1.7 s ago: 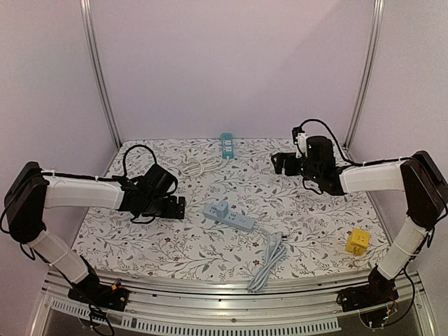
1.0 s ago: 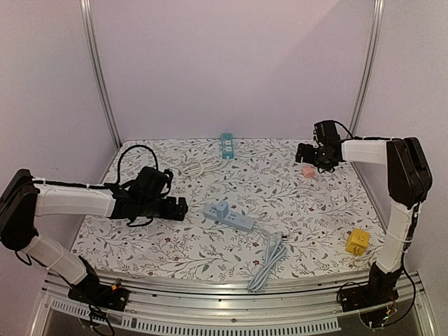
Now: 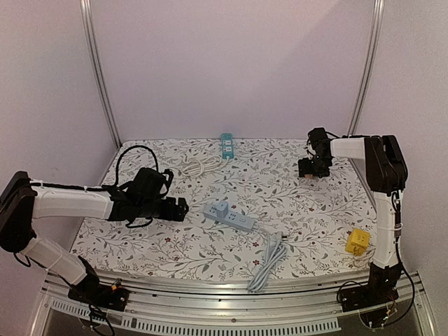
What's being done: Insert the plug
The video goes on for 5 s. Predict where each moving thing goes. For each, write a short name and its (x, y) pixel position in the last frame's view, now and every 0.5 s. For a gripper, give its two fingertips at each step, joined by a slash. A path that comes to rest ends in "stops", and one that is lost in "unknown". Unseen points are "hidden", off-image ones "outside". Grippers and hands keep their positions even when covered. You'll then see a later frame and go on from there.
pink cube plug adapter: (308, 171) hidden hidden (282, 161) (260, 167) (250, 175) (245, 177) (243, 179) (240, 178) (231, 165) (229, 155)
robot's left gripper: (164, 206)/(188, 209) (164, 207)/(188, 211) (161, 204)/(186, 208) (159, 201)/(184, 203) (182, 194)/(202, 194) (205, 181)/(220, 180) (226, 178)/(237, 177) (238, 181)/(240, 180) (231, 180)/(234, 179) (220, 169)/(222, 168) (225, 156)/(225, 154)
robot's right gripper: (300, 174)/(318, 174) (305, 174)/(314, 173) (303, 173)/(312, 172) (277, 164)/(288, 162) (254, 173)/(264, 168) (246, 182)/(255, 175) (238, 187)/(247, 178) (237, 189)/(246, 179) (232, 187)/(251, 170) (249, 177)/(271, 171) (260, 157)/(264, 156)

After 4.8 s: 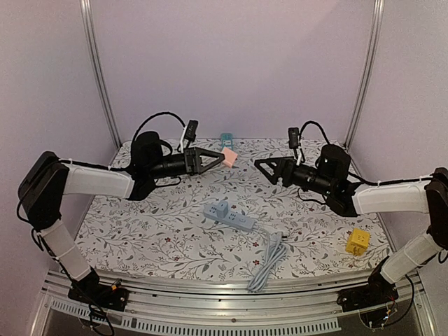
pink cube plug adapter: (229, 157) (230, 152) (231, 147) (231, 147) (231, 147) (230, 150) (232, 155) (242, 156) (251, 157) (258, 165) (258, 172)
robot's left gripper: (222, 158)/(223, 157) (225, 148)/(224, 146) (227, 149)/(225, 147) (228, 150)/(226, 147) (226, 150)/(225, 149) (226, 151)/(225, 149) (213, 157)/(213, 153) (180, 159)/(192, 157) (153, 169)/(173, 167) (143, 170)/(166, 169) (138, 171)/(162, 169)
robot's right gripper: (256, 162)/(267, 161) (254, 151)/(253, 150) (243, 145)/(241, 146) (230, 144)/(231, 146) (227, 147)/(228, 149) (226, 147)/(227, 149) (231, 154)/(233, 154) (241, 155)/(245, 153) (248, 152)/(253, 148) (254, 169)/(259, 164) (254, 176)/(258, 171)

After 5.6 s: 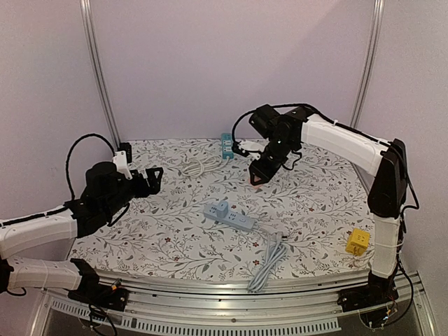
pink cube plug adapter: (258, 181) (255, 185) (250, 188) (244, 194) (239, 207) (238, 210) (238, 210) (237, 208) (236, 208) (236, 210) (241, 212)
robot's right gripper: (252, 184)/(257, 179) (251, 187)/(255, 182) (247, 190)/(251, 185) (239, 199)/(243, 193) (236, 212)/(240, 206) (235, 214)/(238, 208) (235, 214)/(238, 208) (234, 212)/(238, 207) (233, 211)/(236, 205) (233, 214)/(236, 209) (237, 215)/(241, 209)

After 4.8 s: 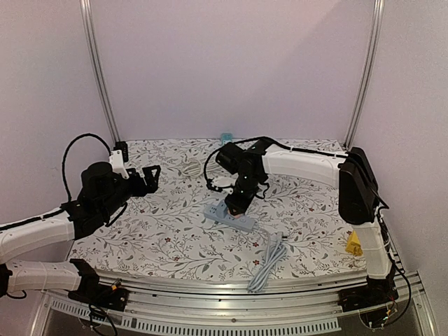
pink cube plug adapter: (236, 211) (249, 214) (256, 211) (255, 204) (257, 211) (257, 216) stops
light blue power strip: (229, 218) (242, 221) (250, 224) stops
light blue cube adapter: (222, 209) (235, 213) (243, 215) stops
light blue bundled cord: (269, 262) (275, 265) (278, 267) stops
robot's right gripper: (234, 214)/(238, 208) (248, 219)/(252, 213) (253, 213)/(257, 206) (253, 208)/(257, 202) (256, 215)/(261, 209) (255, 220)/(259, 214) (255, 219)/(258, 213) (254, 220)/(257, 214) stops

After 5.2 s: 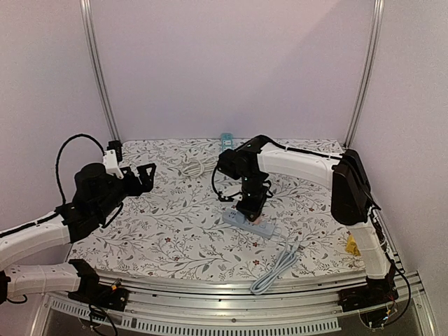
pink cube plug adapter: (253, 217) (252, 217) (249, 215) hidden (249, 215) (249, 215) (249, 214) (249, 213) (255, 209) (277, 187) hidden
light blue power strip: (249, 223) (248, 223) (244, 221) (244, 221) (244, 221) (244, 221) (244, 221) (245, 220) (249, 216) (272, 194) (297, 177)
light blue cube adapter: (242, 214) (241, 214) (237, 212) (237, 212) (237, 212) (237, 212) (237, 212) (238, 211) (244, 206) (268, 185) (293, 167)
light blue bundled cord: (278, 267) (278, 267) (278, 267) (278, 267) (278, 267) (278, 267) (278, 267) (278, 267) (278, 263) (285, 241) (288, 219)
teal power strip: (227, 146) (227, 146) (227, 146) (227, 146) (227, 146) (227, 146) (227, 146) (227, 146) (225, 148) (219, 159) (214, 177)
white coiled cord: (202, 166) (202, 166) (202, 166) (202, 166) (202, 166) (202, 166) (202, 166) (201, 167) (200, 171) (194, 185) (193, 205)
robot's left gripper: (130, 169)/(154, 165) (130, 169)/(154, 166) (130, 168)/(154, 165) (128, 168)/(152, 165) (137, 171)/(161, 169) (167, 157)/(192, 156) (177, 164)/(199, 166) (183, 165)/(200, 167) (189, 169)/(194, 170) (178, 186)/(184, 186) (177, 206)/(183, 207)
robot's right gripper: (251, 222)/(254, 216) (250, 225)/(253, 218) (245, 223)/(250, 213) (242, 221)/(253, 201) (245, 207)/(261, 183) (254, 228)/(269, 206) (250, 229)/(265, 209) (250, 230)/(261, 214) (253, 226)/(259, 217) (274, 202)/(283, 196) (295, 182)/(305, 180)

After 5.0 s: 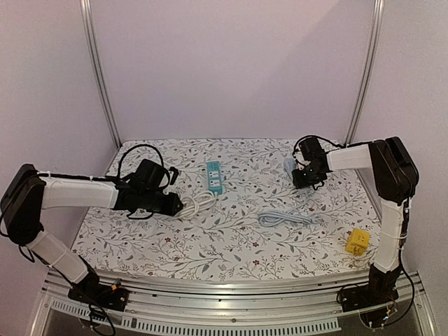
teal power strip: (214, 177) (217, 203) (217, 206) stops
white coiled cord: (193, 205) (197, 238) (197, 243) (197, 244) stops
yellow cube plug adapter: (358, 242) (358, 242) (358, 242) (358, 242) (358, 242) (358, 242) (357, 241) (352, 240) (348, 238) (336, 216) (310, 161)
robot's left gripper: (177, 206)/(183, 207) (179, 239)/(185, 242) (168, 233)/(190, 243) (175, 190)/(203, 199) (193, 190)/(219, 200) (193, 191)/(219, 202) (194, 190)/(219, 201) (194, 192)/(219, 203) (196, 193)/(220, 203) (195, 192)/(220, 203) (192, 190)/(216, 200)
robot's right gripper: (295, 182)/(305, 180) (297, 175)/(312, 173) (300, 173)/(322, 171) (318, 177)/(343, 182) (340, 205)/(366, 214) (349, 235)/(375, 245) (349, 236)/(369, 245) (344, 233)/(362, 242) (340, 236)/(355, 244) (332, 216)/(348, 224) (305, 163)/(322, 167)

